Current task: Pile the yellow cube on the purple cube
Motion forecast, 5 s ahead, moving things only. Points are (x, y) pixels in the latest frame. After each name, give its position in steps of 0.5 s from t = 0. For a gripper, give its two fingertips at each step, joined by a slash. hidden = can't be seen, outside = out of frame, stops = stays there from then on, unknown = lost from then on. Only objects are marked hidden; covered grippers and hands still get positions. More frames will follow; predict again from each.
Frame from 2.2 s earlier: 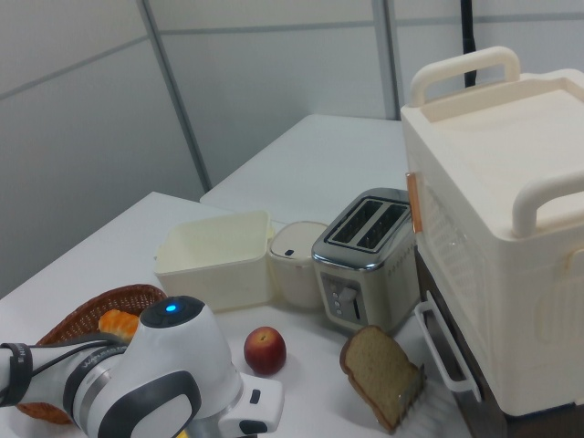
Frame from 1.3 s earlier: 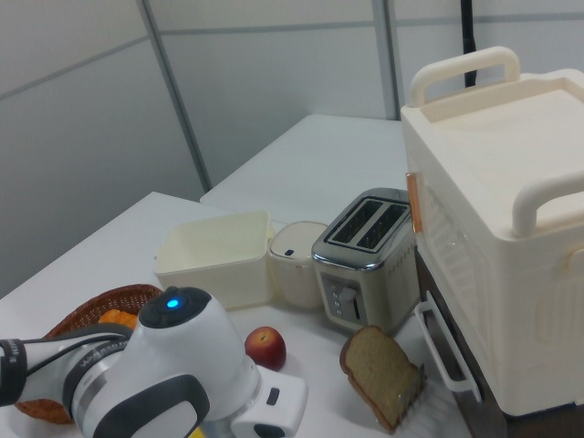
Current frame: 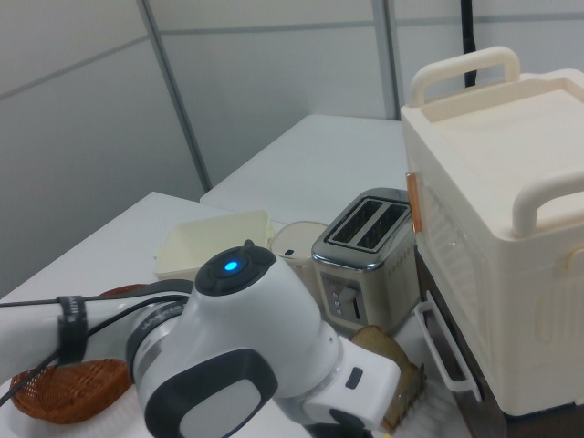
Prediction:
gripper: outside outside outside outside outside outside outside outside outside outside (383, 424)/(356, 375)

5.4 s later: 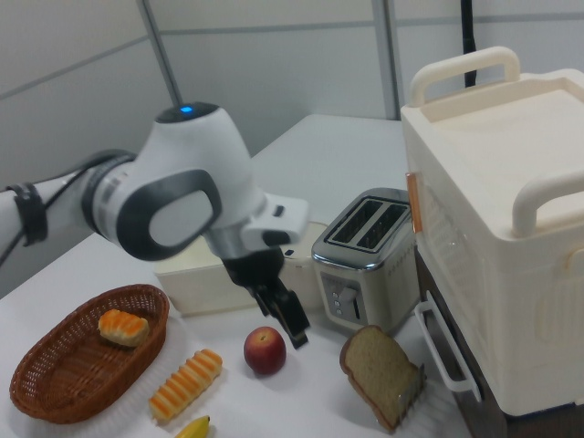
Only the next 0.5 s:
gripper: (301, 344)/(272, 314) (241, 309)/(211, 287)

